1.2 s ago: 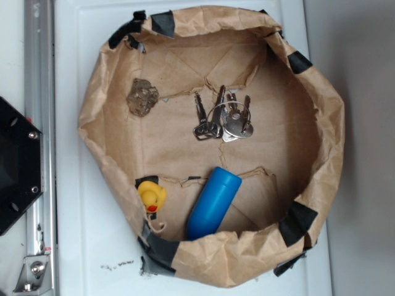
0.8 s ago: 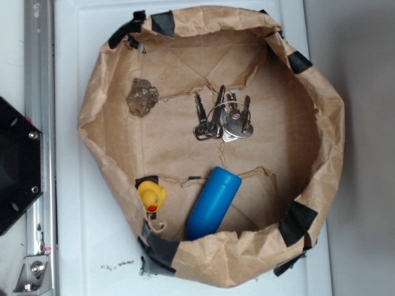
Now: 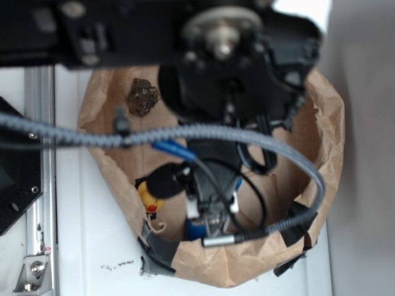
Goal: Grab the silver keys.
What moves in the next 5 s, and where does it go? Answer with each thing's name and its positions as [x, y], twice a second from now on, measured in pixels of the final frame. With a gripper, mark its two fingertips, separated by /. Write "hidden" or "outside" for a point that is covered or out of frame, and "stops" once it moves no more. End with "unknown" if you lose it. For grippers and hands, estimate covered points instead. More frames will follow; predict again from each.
robot's right gripper: [188, 107]/[201, 185] [200, 101]/[204, 164] [204, 75]/[218, 133] [205, 76]/[220, 134] [207, 67]/[219, 120] [204, 69]/[212, 122] [222, 79]/[228, 130] [231, 93]/[236, 142] [229, 108]/[230, 132] [226, 110]/[228, 124] [233, 91]/[237, 106]

